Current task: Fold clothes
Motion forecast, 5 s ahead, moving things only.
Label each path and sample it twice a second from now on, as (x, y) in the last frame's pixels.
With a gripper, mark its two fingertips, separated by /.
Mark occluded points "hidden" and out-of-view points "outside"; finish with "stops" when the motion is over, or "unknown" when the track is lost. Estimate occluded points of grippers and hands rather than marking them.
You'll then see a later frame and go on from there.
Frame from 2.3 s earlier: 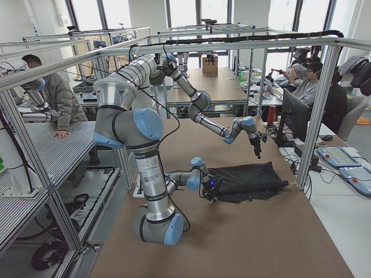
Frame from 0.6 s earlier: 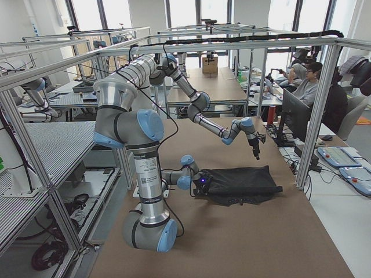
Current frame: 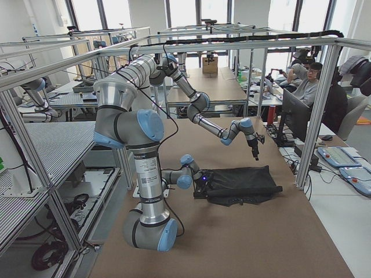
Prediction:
left gripper: (202, 195)/(205, 193) (211, 194)/(214, 193) (220, 193)/(223, 192) (229, 193)/(231, 192) (235, 201)/(238, 201) (236, 205)/(239, 205) (224, 197)/(226, 197) (212, 190)/(215, 189) (209, 191)/(211, 190) (205, 191)/(208, 191) (204, 193)/(206, 193)

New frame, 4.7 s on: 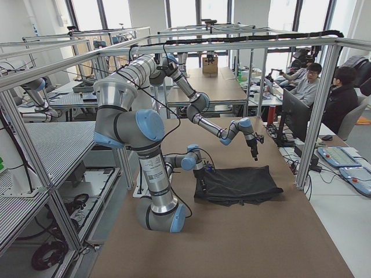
left gripper: (203, 192)/(206, 191) (204, 195)/(206, 194) (204, 198)/(207, 197) (205, 201)/(207, 200) (218, 197)/(220, 197) (228, 198)/(230, 197) (236, 200)/(238, 199) (244, 202)/(246, 201) (248, 198)/(250, 198) (250, 194)/(253, 194) (256, 197)/(258, 197)

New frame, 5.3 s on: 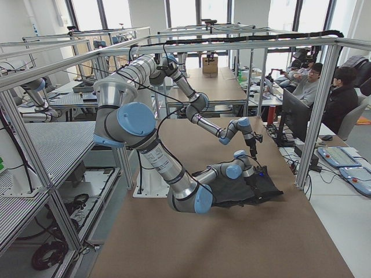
left gripper: (259, 199)/(261, 199) (257, 199)/(260, 199) (256, 199)/(258, 199) (253, 200)/(255, 199) (244, 201)/(247, 201) (243, 202)/(245, 201) (242, 202)/(245, 202) (241, 204)/(244, 203) (241, 205)/(244, 204) (233, 203)/(236, 201) (225, 200)/(227, 199)
right gripper: (254, 160)/(256, 160) (253, 160)/(255, 160) (251, 160)/(254, 160) (248, 161)/(250, 160) (232, 163)/(234, 162) (228, 166)/(231, 165) (226, 169)/(228, 168) (228, 167)/(230, 167) (229, 166)/(232, 165) (222, 163)/(225, 162) (215, 159)/(217, 159)

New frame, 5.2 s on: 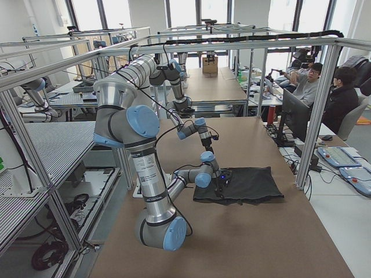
left gripper: (221, 199)/(224, 197) (219, 198)/(222, 197) (217, 198)/(220, 196) (217, 198)/(220, 197) (217, 198)/(220, 197) (217, 198)/(220, 197) (216, 198)/(219, 197) (215, 198)/(218, 197) (209, 202)/(212, 200) (205, 204)/(208, 203) (205, 203)/(208, 202)
right gripper: (212, 158)/(214, 158) (203, 163)/(206, 163) (196, 168)/(198, 167) stops

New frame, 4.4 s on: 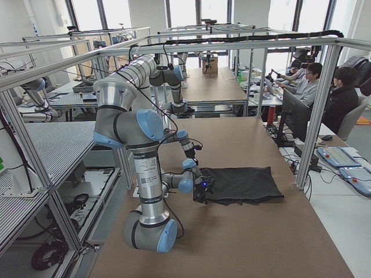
black T-shirt: (237, 185) (237, 185) (237, 185) (237, 185) (237, 185) (237, 185) (231, 186) (225, 189) (230, 190) (235, 191) (241, 192)
left gripper: (205, 204)/(208, 203) (205, 203)/(208, 202) (205, 202)/(208, 201) (207, 200)/(209, 199) (209, 197)/(211, 197) (210, 195)/(212, 195) (202, 189)/(204, 189) (196, 182)/(197, 181) (211, 184)/(213, 184) (227, 187)/(228, 186) (240, 191)/(242, 190)
right gripper: (194, 169)/(197, 168) (195, 168)/(197, 168) (196, 168)/(198, 167) (196, 167)/(198, 166) (197, 166)/(198, 165) (197, 165)/(199, 164) (195, 160)/(197, 159) (197, 153)/(199, 153) (219, 155)/(220, 154) (240, 157)/(242, 156) (248, 163)/(250, 162)

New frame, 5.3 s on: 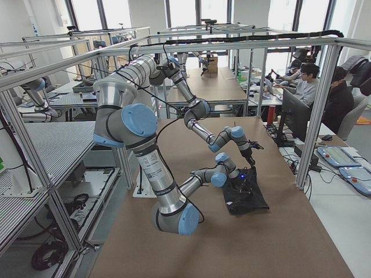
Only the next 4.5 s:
left gripper: (249, 193)/(251, 192) (248, 193)/(250, 193) (246, 194)/(248, 193) (242, 196)/(244, 195) (248, 192)/(250, 191) (252, 189)/(254, 189) (256, 191)/(258, 190) (259, 193)/(262, 192) (256, 197)/(259, 195) (259, 216)/(262, 214)
right gripper: (253, 167)/(255, 166) (252, 166)/(254, 165) (251, 166)/(253, 165) (249, 167)/(252, 166) (249, 167)/(251, 166) (249, 167)/(251, 166) (247, 165)/(249, 164) (245, 162)/(247, 161) (240, 157)/(243, 156) (234, 143)/(236, 143)

